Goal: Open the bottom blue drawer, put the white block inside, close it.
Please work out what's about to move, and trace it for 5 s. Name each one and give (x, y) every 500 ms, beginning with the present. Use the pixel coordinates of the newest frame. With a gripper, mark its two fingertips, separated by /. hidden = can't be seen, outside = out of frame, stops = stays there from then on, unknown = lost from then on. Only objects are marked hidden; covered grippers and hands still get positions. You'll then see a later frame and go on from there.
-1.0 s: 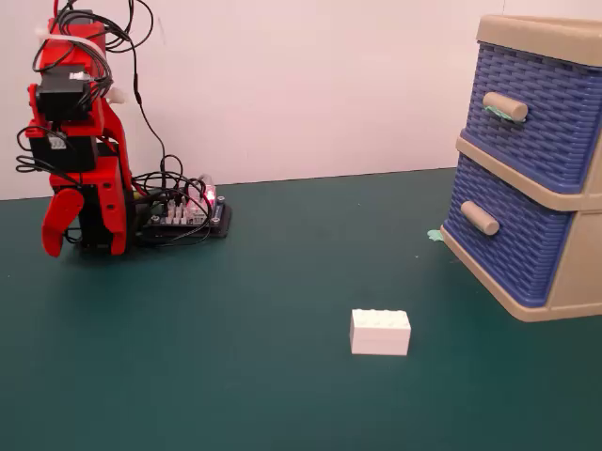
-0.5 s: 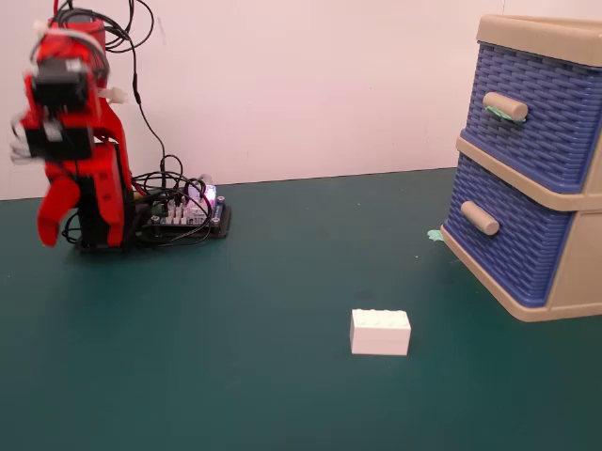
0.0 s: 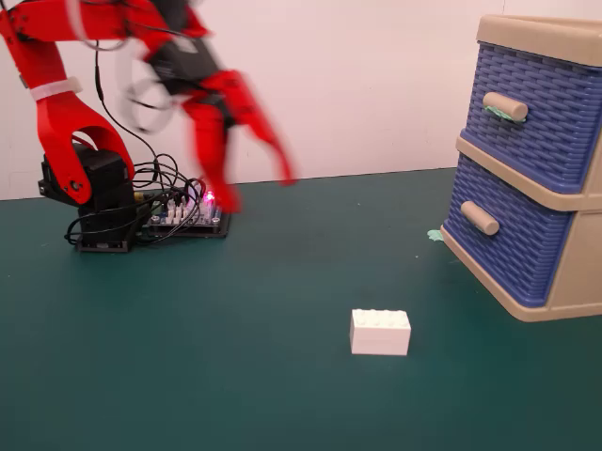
blue woven drawer: (559, 216) (559, 216) (559, 216) (559, 216) (559, 216) (524, 221) (465, 228) (453, 229) (454, 229) (455, 229) (459, 229)
gripper: (264, 203)/(301, 177) (400, 205)/(404, 165) (461, 205)/(456, 168) (483, 195)/(481, 175) (484, 206)/(484, 191) (442, 195)/(443, 188) (383, 195)/(388, 169) (327, 111)/(355, 72) (403, 257)/(406, 240) (451, 319)/(446, 296) (434, 296)/(431, 274)

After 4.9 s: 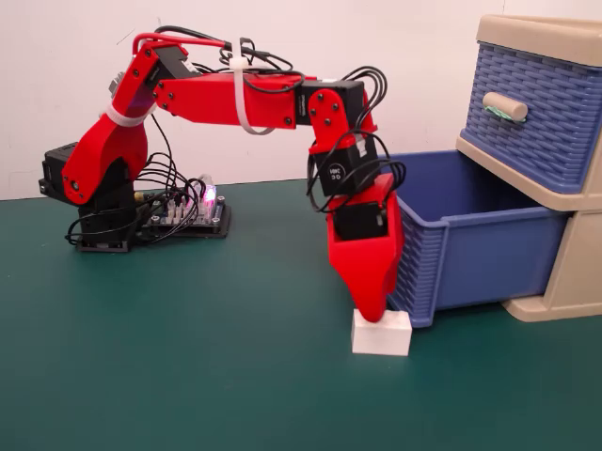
white block: (381, 333) (379, 331) (372, 324) (317, 217) (399, 107) hidden hidden hidden hidden hidden hidden
blue woven drawer: (458, 229) (462, 229) (464, 228) (465, 228) (465, 228) (465, 228) (465, 228) (479, 226) (539, 219) (551, 217) (559, 216)
gripper: (440, 299)/(436, 278) (425, 314)/(423, 292) (442, 332)/(441, 320) (393, 252)/(396, 245) (452, 50)/(461, 36) (469, 129)/(489, 102) (346, 149)/(381, 129) (372, 208)/(402, 191) (471, 217)/(491, 189) (462, 156)/(488, 124) (17, 210)/(88, 206)

